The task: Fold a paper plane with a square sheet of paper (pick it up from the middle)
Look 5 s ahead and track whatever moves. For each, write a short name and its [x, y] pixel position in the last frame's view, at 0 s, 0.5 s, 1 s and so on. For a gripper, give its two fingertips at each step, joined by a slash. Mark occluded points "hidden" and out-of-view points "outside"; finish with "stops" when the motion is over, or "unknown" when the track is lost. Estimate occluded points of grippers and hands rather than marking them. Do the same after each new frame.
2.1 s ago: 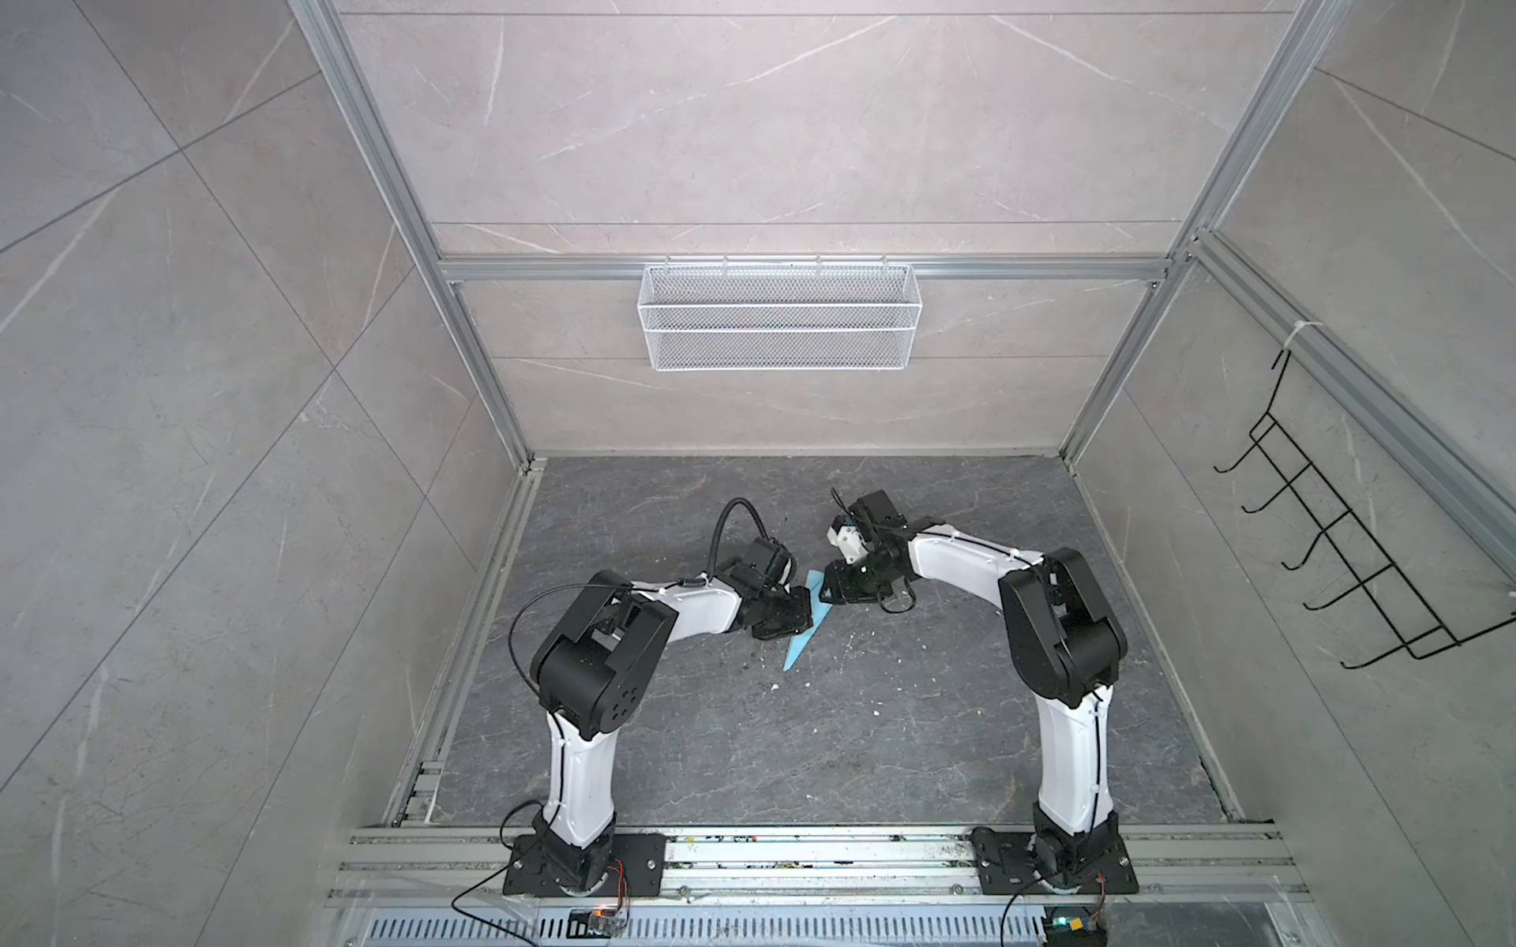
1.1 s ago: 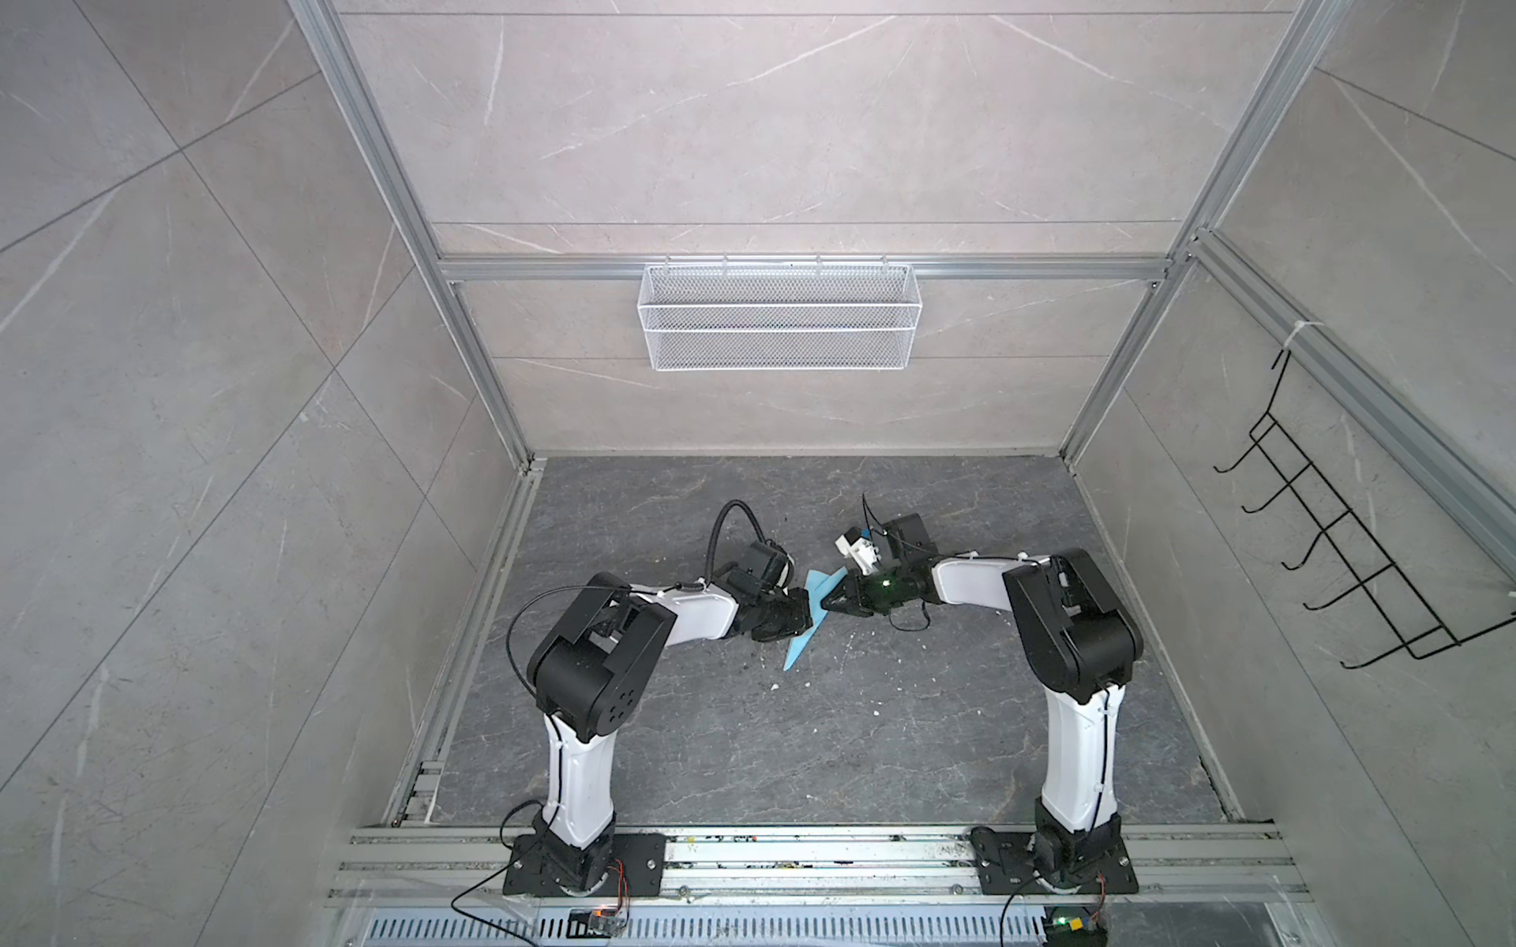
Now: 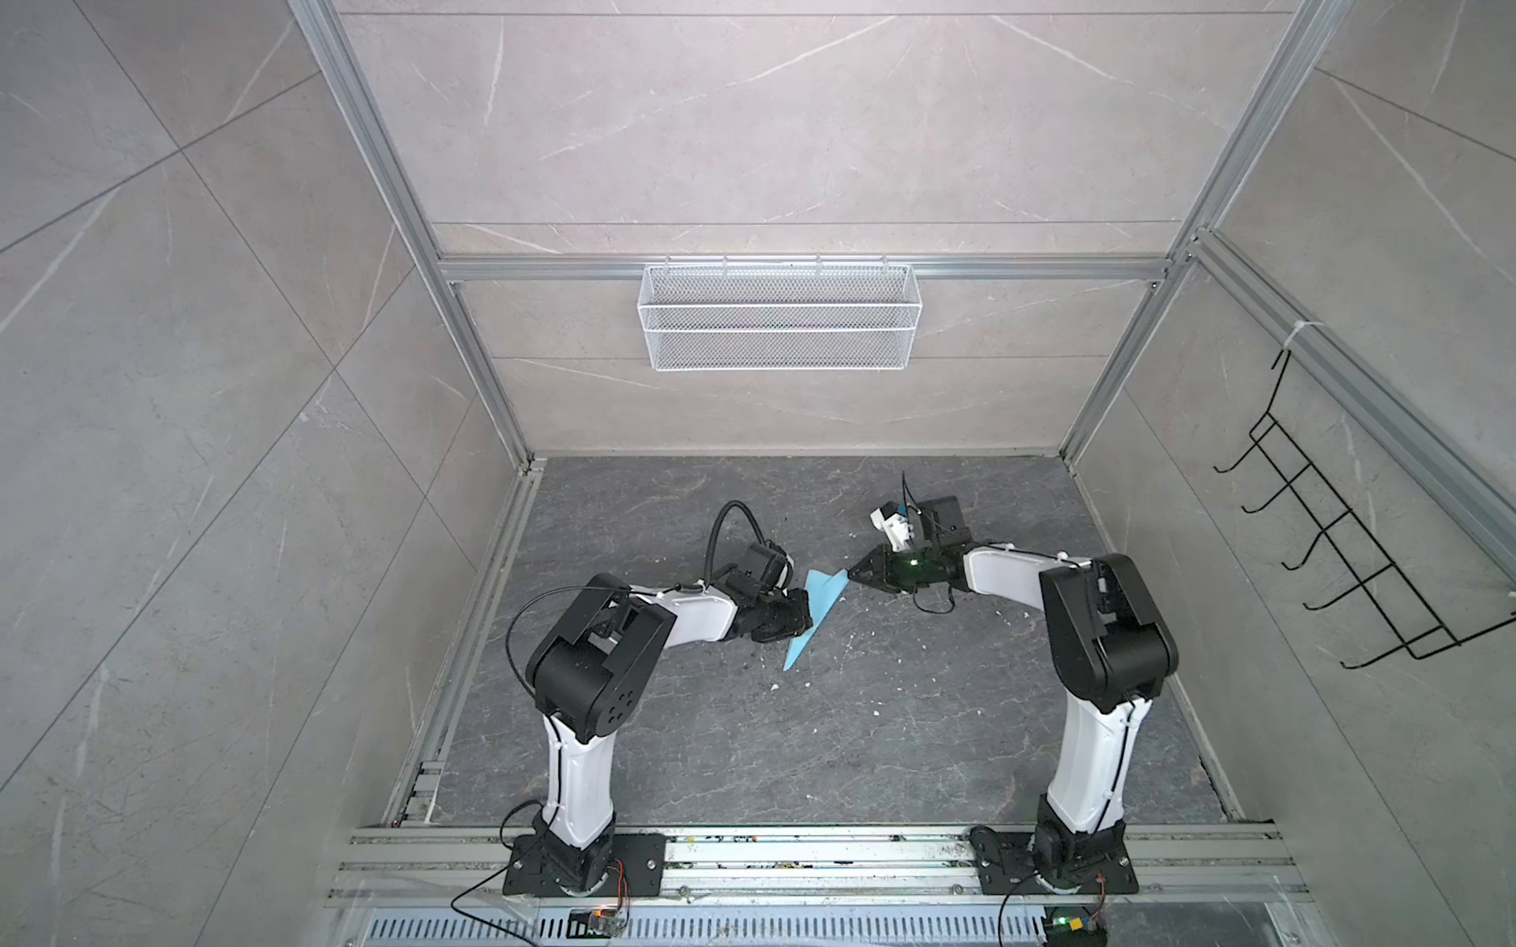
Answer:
left gripper: [808, 623]/[808, 616] [808, 623]/[808, 616] [808, 623]/[808, 616] [808, 623]/[808, 616] [808, 623]/[808, 616] [810, 623]/[810, 616] [812, 623]/[812, 616] [809, 629]/[809, 621] [801, 639]/[801, 632] [796, 651]/[796, 644] [793, 658]/[793, 651]
right gripper: [848, 578]/[848, 571] [825, 601]/[825, 594] [830, 597]/[830, 590] [840, 585]/[840, 578] [842, 582]/[842, 575] [834, 592]/[834, 585] [825, 602]/[825, 595] stops

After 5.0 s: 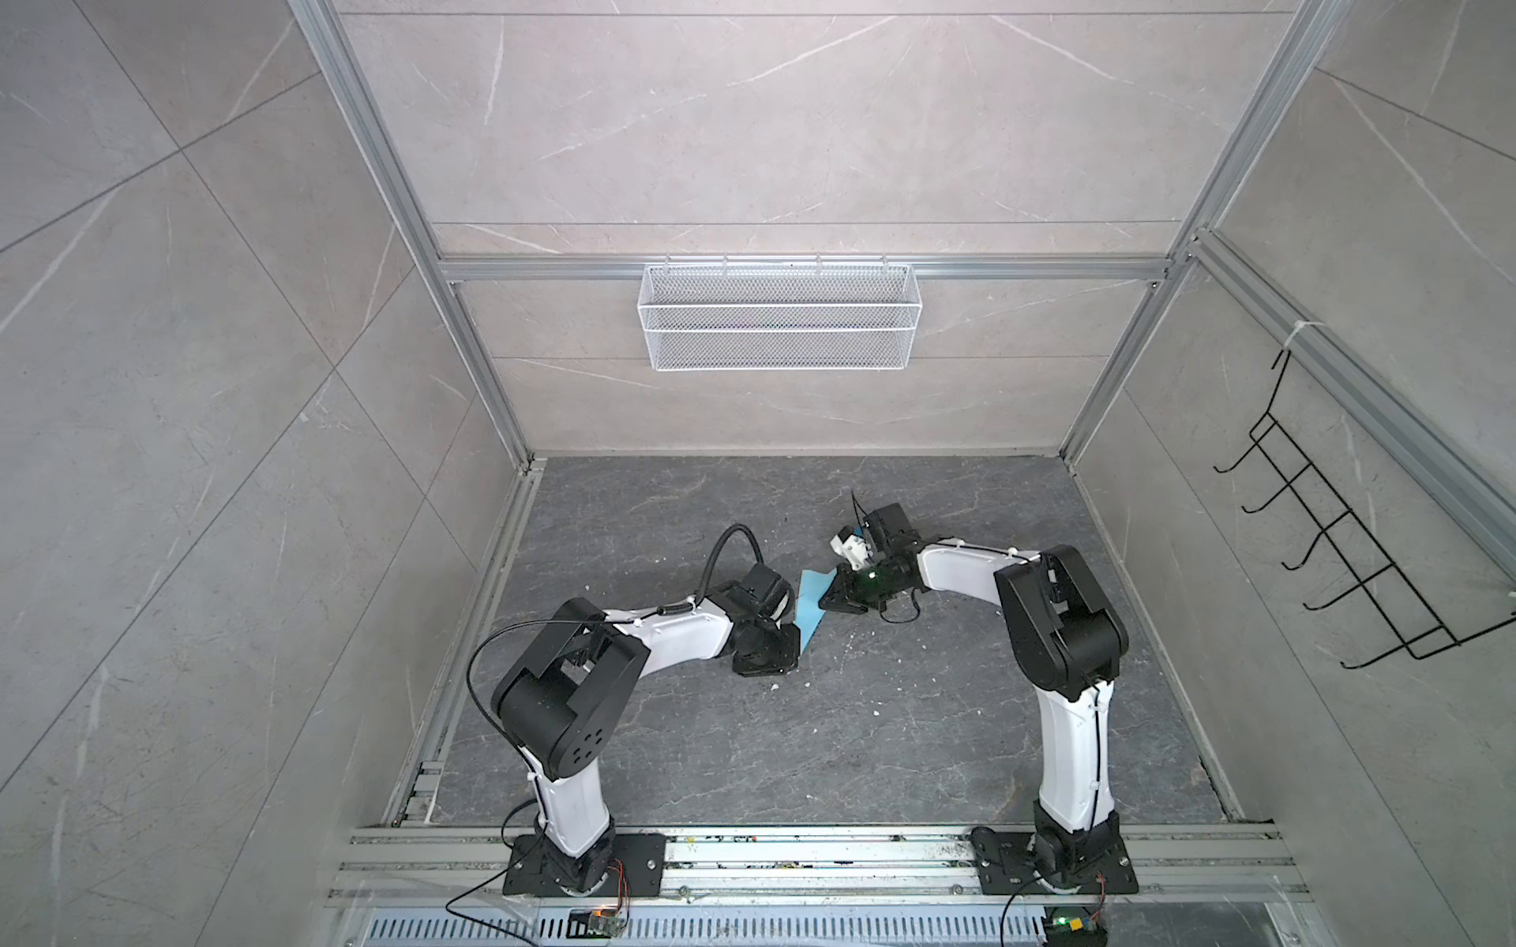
left gripper: [793, 658]/[793, 651] [793, 661]/[793, 653] [813, 625]/[813, 618] [807, 634]/[807, 627] [801, 643]/[801, 636] [798, 652]/[798, 645] [792, 661]/[792, 654] [789, 669]/[789, 661] [741, 643]/[736, 629] [724, 634]/[716, 616] [720, 632]/[713, 613]

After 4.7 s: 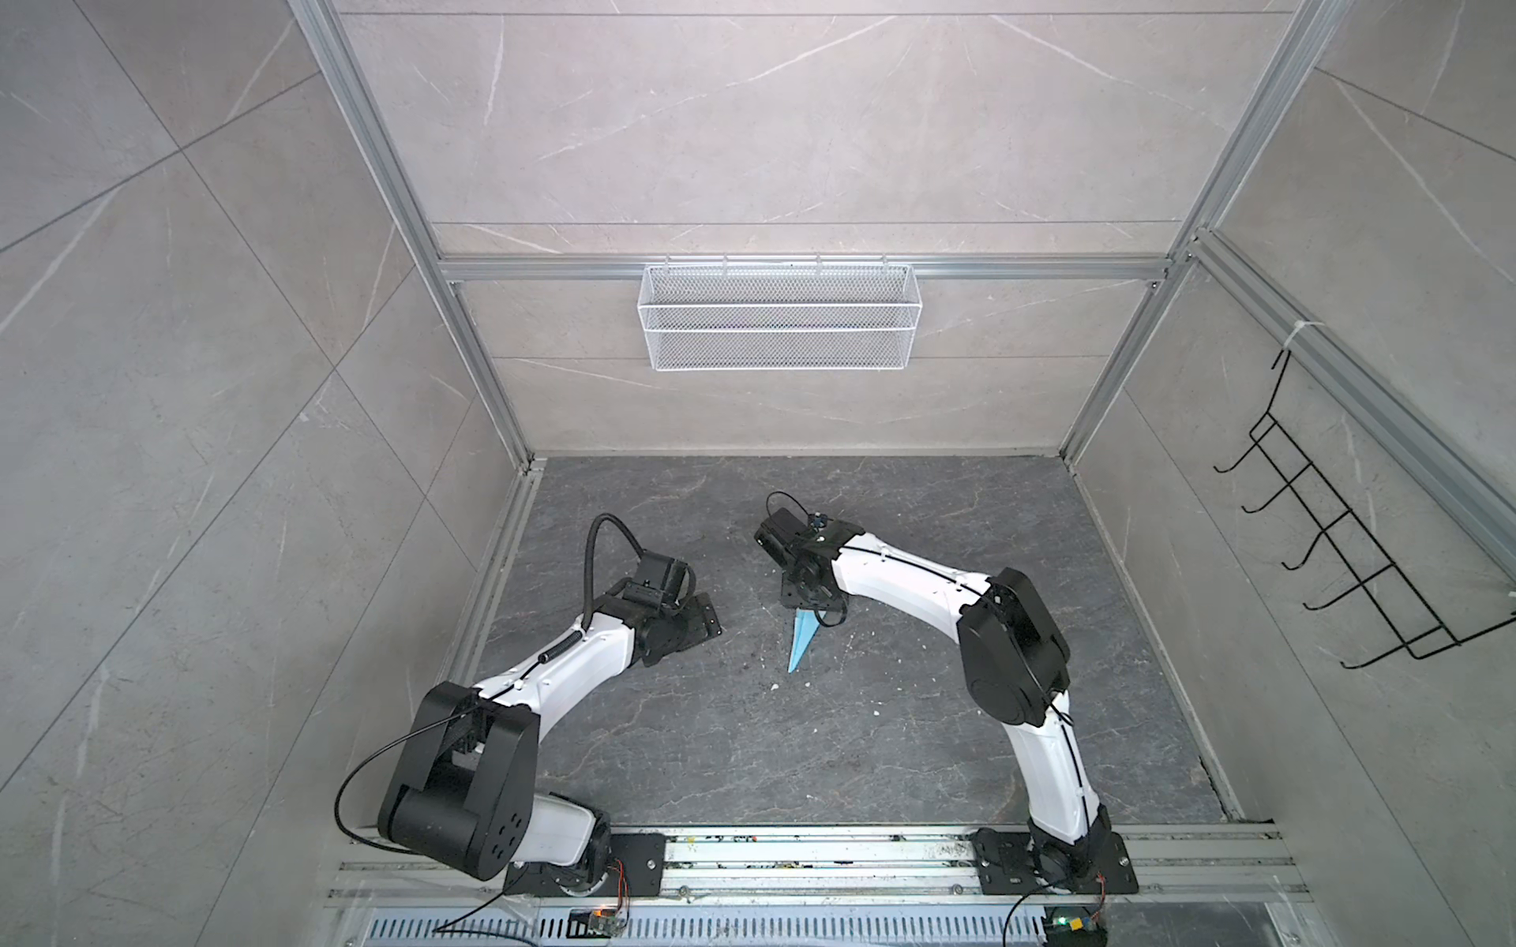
light blue folded paper plane: [808, 611] [808, 616] [784, 622] [752, 626] [766, 632] [768, 630] [770, 630] [771, 630] [764, 631] [747, 634] [738, 641]
left gripper: [720, 632]/[713, 613] [720, 632]/[713, 613] [713, 625]/[706, 608] [730, 621]/[726, 610] [768, 629]/[765, 620] [776, 639]/[774, 632] [778, 643]/[777, 636] [780, 647]/[780, 639] [772, 649]/[772, 642] [751, 649]/[751, 642] [739, 655]/[739, 648]
right gripper: [801, 601]/[801, 594] [805, 608]/[805, 601] [791, 613]/[791, 605] [770, 619]/[770, 610] [784, 626]/[784, 619] [787, 625]/[787, 618] [788, 625]/[788, 618] [788, 625]/[788, 618] [796, 621]/[796, 612] [812, 613]/[812, 601] [820, 614]/[820, 600]

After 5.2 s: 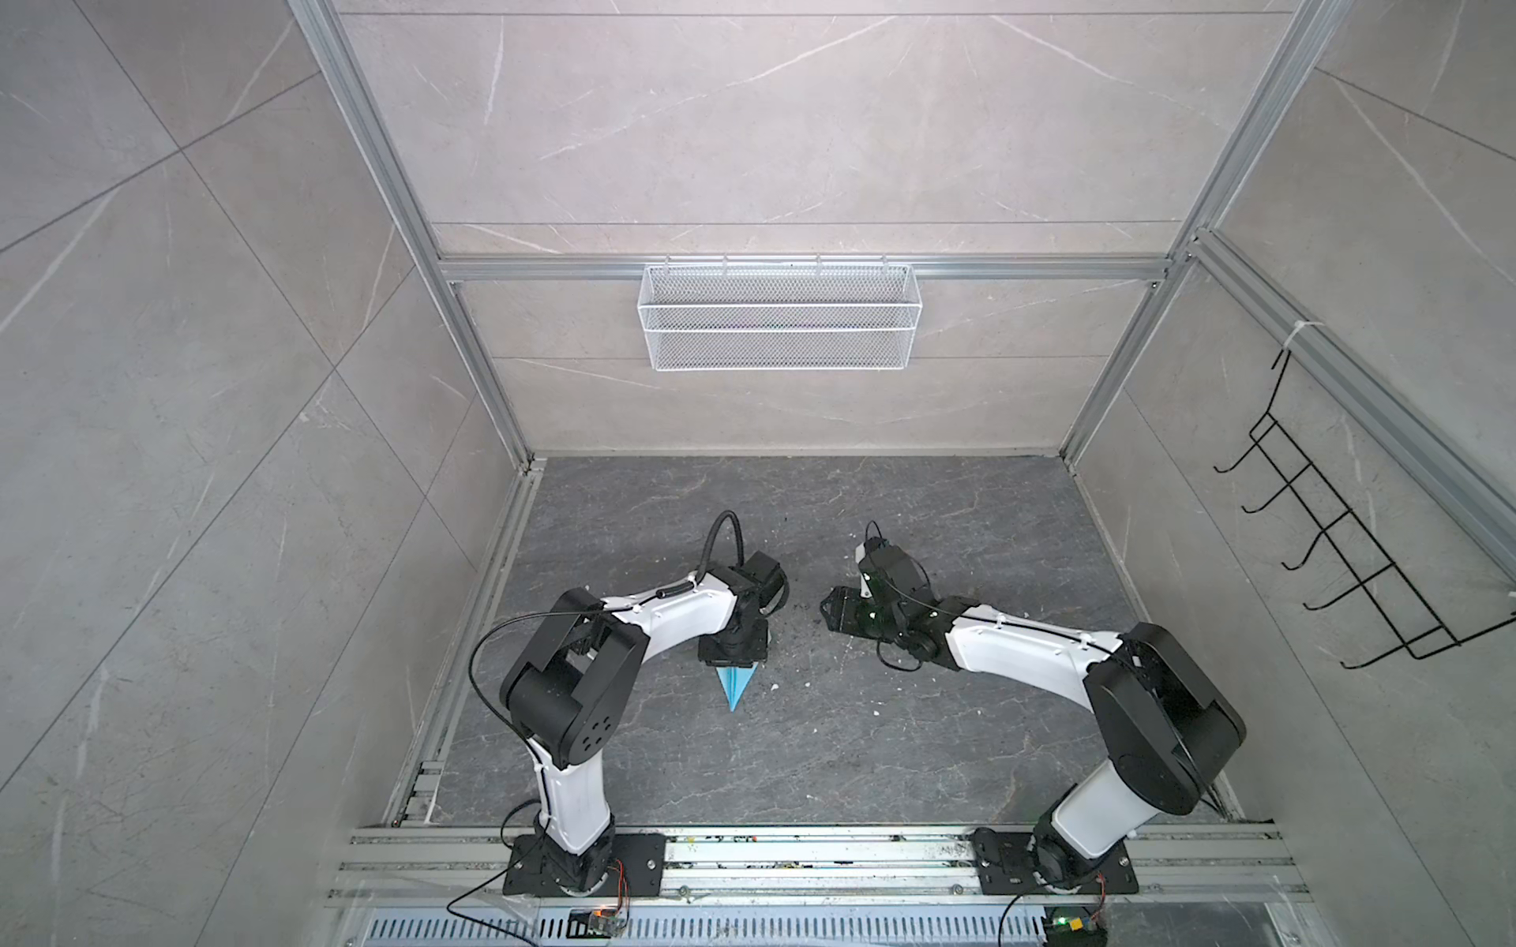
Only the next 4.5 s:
light blue folded paper plane: [737, 644] [741, 634] [775, 592] [785, 584] stops
left gripper: [737, 658]/[737, 651] [744, 651]/[744, 644] [775, 608]/[775, 601] [785, 600]/[785, 593] [784, 590]/[784, 580] [782, 545]/[782, 521] [630, 606]/[630, 580] [630, 637]/[623, 611] [640, 637]/[637, 620] [640, 630]/[637, 613]
right gripper: [822, 616]/[822, 601] [824, 616]/[824, 601] [855, 623]/[855, 606] [863, 633]/[863, 614] [869, 625]/[872, 602] [893, 563]/[898, 533] [971, 599]/[976, 573] [959, 618]/[964, 592] [947, 623]/[950, 601] [945, 618]/[947, 597]

